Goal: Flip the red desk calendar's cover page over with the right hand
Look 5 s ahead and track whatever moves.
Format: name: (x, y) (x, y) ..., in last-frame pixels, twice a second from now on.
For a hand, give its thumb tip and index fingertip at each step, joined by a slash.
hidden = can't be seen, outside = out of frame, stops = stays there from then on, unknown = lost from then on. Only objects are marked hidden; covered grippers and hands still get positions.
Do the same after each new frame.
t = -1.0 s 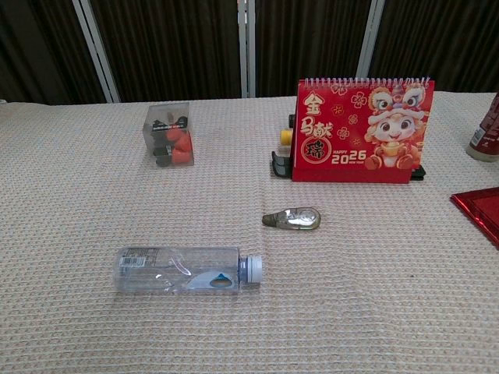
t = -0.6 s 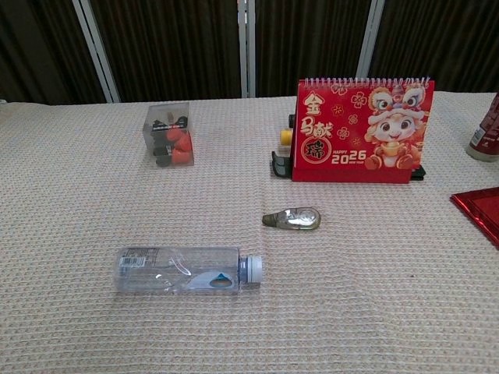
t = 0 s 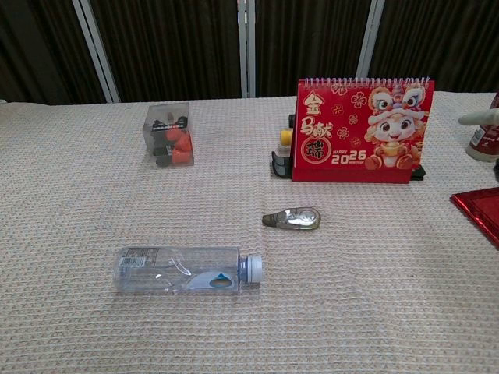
black five-fingered robot hand: (459, 120)/(495, 169) (395, 146)/(410, 175) (380, 161)/(391, 168) (392, 164)/(401, 165) (401, 163)/(407, 165) (389, 159)/(388, 161) (372, 146)/(368, 149) (361, 52)/(384, 60) (382, 2)/(394, 17) (379, 38)/(389, 42) (382, 46)/(391, 49)

